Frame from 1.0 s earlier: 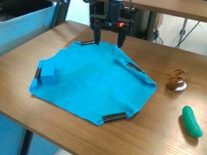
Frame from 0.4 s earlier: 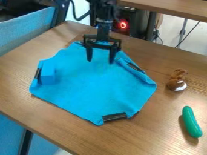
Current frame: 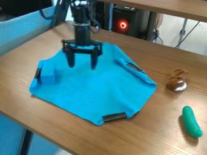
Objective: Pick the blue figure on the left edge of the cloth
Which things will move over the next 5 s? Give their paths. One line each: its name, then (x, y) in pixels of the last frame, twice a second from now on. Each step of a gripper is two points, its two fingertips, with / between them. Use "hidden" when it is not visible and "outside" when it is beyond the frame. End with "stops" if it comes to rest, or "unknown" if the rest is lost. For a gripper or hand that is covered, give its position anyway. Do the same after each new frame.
blue arch block: (48, 73) (47, 73) (45, 73) (43, 73) (40, 73) (38, 73) (38, 73) (47, 72) (54, 56) (73, 72) (109, 102)
blue cloth with black tape: (93, 82) (93, 82) (93, 82) (93, 82) (92, 82) (92, 82) (92, 82) (95, 82) (100, 82) stops
black robot gripper: (71, 67)/(93, 69) (64, 70)/(85, 72) (56, 72)/(76, 75) (51, 72)/(71, 75) (44, 68)/(64, 70) (33, 63)/(54, 64) (31, 75)/(53, 76) (39, 74)/(51, 72) (45, 56)/(56, 54) (65, 70)/(77, 72) (101, 98)/(114, 102)

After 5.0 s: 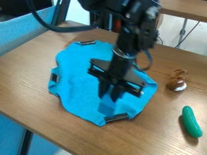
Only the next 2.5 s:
blue arch block: (109, 102) (157, 100) (175, 99) (176, 102) (172, 101) (172, 101)
black robot gripper: (101, 98)/(114, 102) (147, 98)/(161, 101) (167, 98)/(180, 100) (167, 100)/(181, 102) (154, 90)/(176, 97) (125, 64)/(152, 70)

